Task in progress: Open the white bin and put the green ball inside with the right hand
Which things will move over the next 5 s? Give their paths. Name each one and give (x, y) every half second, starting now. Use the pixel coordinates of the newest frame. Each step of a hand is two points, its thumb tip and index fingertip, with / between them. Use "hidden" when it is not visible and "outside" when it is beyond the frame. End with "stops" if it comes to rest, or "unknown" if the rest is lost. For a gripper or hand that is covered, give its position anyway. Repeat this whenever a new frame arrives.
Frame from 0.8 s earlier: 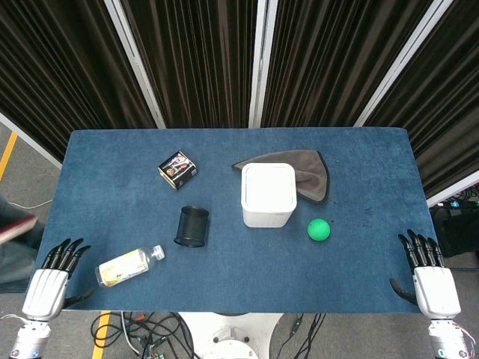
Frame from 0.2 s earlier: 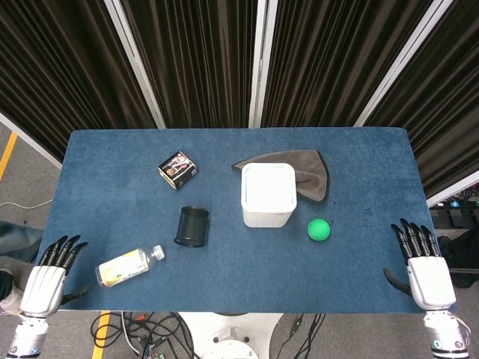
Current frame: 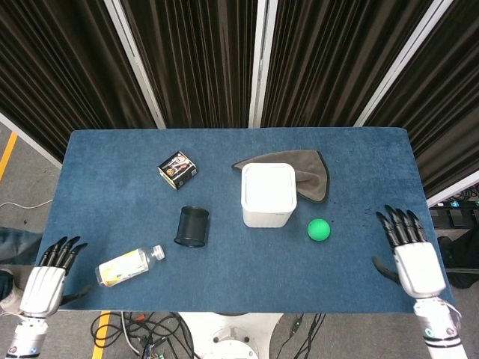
green ball: (319, 230) (319, 230) hidden hidden (319, 230) (319, 230) (319, 230) (323, 232) (301, 206) (280, 190) (262, 191)
left robot hand: (91, 286)/(88, 243) (92, 287)/(88, 245) (87, 287)/(83, 246) (86, 288)/(82, 246) (86, 289)/(82, 246) (88, 289)/(85, 246) (87, 289)/(82, 248) (88, 289)/(83, 248) (85, 288)/(80, 247) stops
right robot hand: (373, 257)/(376, 212) (306, 236)/(290, 196) (282, 235)/(263, 196) (294, 230)/(278, 189) (309, 231)/(296, 189) (325, 253)/(314, 213) (320, 248)/(308, 214) (321, 243)/(312, 221) (299, 218)/(289, 194) (289, 208)/(279, 171) (325, 237)/(319, 185)

